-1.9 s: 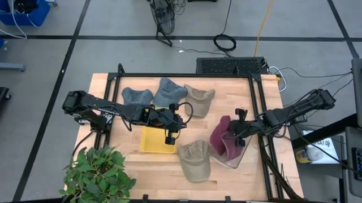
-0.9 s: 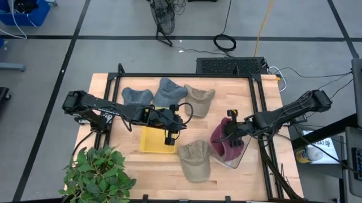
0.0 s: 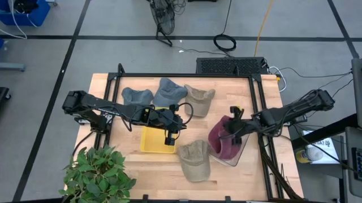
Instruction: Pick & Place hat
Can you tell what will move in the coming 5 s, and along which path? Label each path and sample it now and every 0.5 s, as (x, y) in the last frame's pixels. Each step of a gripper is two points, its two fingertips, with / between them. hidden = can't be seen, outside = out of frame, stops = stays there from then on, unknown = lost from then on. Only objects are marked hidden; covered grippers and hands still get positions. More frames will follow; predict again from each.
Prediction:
maroon cap: (223, 142) (223, 142) (225, 143) (234, 144) stops
robot's left gripper: (187, 126)/(187, 128) (188, 129)/(188, 130) (190, 134)/(190, 135) (190, 134)/(190, 135) (189, 132)/(188, 134) (173, 116)/(173, 117) (168, 113)/(168, 113) (168, 112)/(168, 114) (163, 104)/(163, 104) (154, 94)/(154, 94) (171, 94)/(171, 94)
robot's right gripper: (223, 125)/(223, 125) (217, 131)/(217, 131) (218, 140)/(217, 138) (217, 144)/(217, 144) (221, 135)/(221, 134) (232, 129)/(232, 129) (232, 123)/(232, 123) stops

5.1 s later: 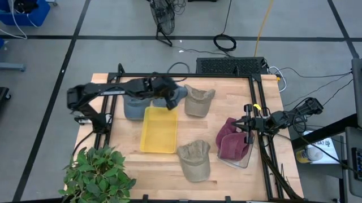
tan cap: (199, 101) (199, 101) (199, 101) (199, 101) (199, 101) (200, 101) (198, 99) (190, 104) (175, 117) (167, 128) (163, 126)
robot's left gripper: (175, 92)/(175, 93) (194, 89)/(195, 97) (198, 92)/(197, 100) (197, 94)/(197, 102) (197, 95)/(197, 103) (197, 98)/(196, 98) (199, 94)/(199, 95) (187, 103)/(187, 103) (172, 113)/(172, 113) (163, 125)/(163, 125) (158, 128)/(158, 128)

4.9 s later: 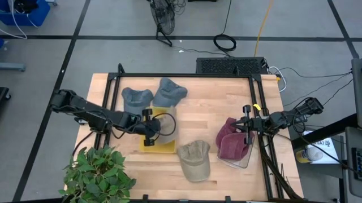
robot's left gripper: (160, 127)/(160, 127) (156, 128)/(156, 129) (160, 129)/(160, 134) (153, 140)/(153, 145) (156, 146)/(157, 150) (162, 147)/(162, 152) (161, 132)/(162, 137) (161, 124)/(164, 136) (163, 126)/(165, 135) (163, 130)/(163, 130) (157, 132)/(157, 132)

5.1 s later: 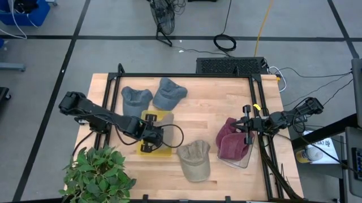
robot's left gripper: (156, 133)/(156, 133) (151, 134)/(151, 134) (156, 131)/(155, 137) (141, 121)/(142, 124) (132, 127)/(132, 127) (136, 131)/(136, 131) (130, 128)/(131, 128) (154, 131)/(154, 131) (165, 127)/(165, 127) (160, 120)/(160, 121) (160, 119)/(160, 119)
robot's right gripper: (231, 123)/(231, 123) (231, 123)/(231, 123) (231, 123)/(231, 123) (231, 124)/(231, 124) (231, 123)/(231, 123) (231, 123)/(231, 123) (231, 123)/(231, 123) (231, 123)/(231, 123) (230, 124)/(230, 124) (230, 118)/(230, 118) (207, 117)/(207, 117)

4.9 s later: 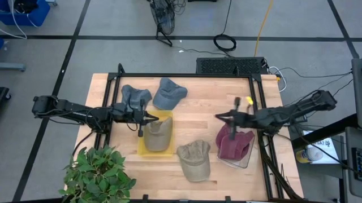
tan cap: (195, 160) (195, 160) (195, 160) (195, 160) (194, 160) (191, 160) (185, 152) (171, 135) (158, 134) stops
robot's left gripper: (160, 119)/(160, 119) (160, 117)/(160, 120) (160, 117)/(160, 120) (160, 117)/(160, 120) (160, 118)/(160, 120) (160, 118)/(160, 120) (158, 118)/(158, 121) (151, 125)/(151, 127) stops
robot's right gripper: (216, 115)/(216, 115) (187, 135)/(187, 135) (190, 158)/(188, 152) (195, 166)/(191, 157) (197, 166)/(194, 157) (194, 162)/(193, 161) (191, 157)/(191, 157) (178, 136)/(178, 136) (159, 135)/(159, 135) (161, 136)/(161, 136) (161, 140)/(161, 136)

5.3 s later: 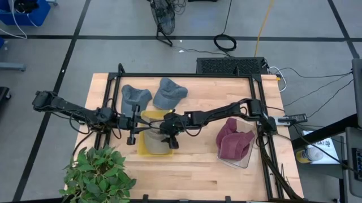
robot's left gripper: (152, 125)/(151, 128) (152, 126)/(152, 129) (154, 123)/(154, 125) (152, 108)/(152, 110) (151, 94)/(152, 96) (155, 81)/(157, 83) (177, 80)/(178, 81) (174, 81)/(177, 86) (169, 87)/(173, 95) (170, 92)/(173, 99) (173, 92)/(173, 93)
robot's right gripper: (161, 141)/(160, 133) (168, 150)/(164, 142) (199, 145)/(199, 145) (219, 133)/(219, 133) (225, 131)/(225, 131) (225, 128)/(225, 128) (222, 123)/(222, 123) stops

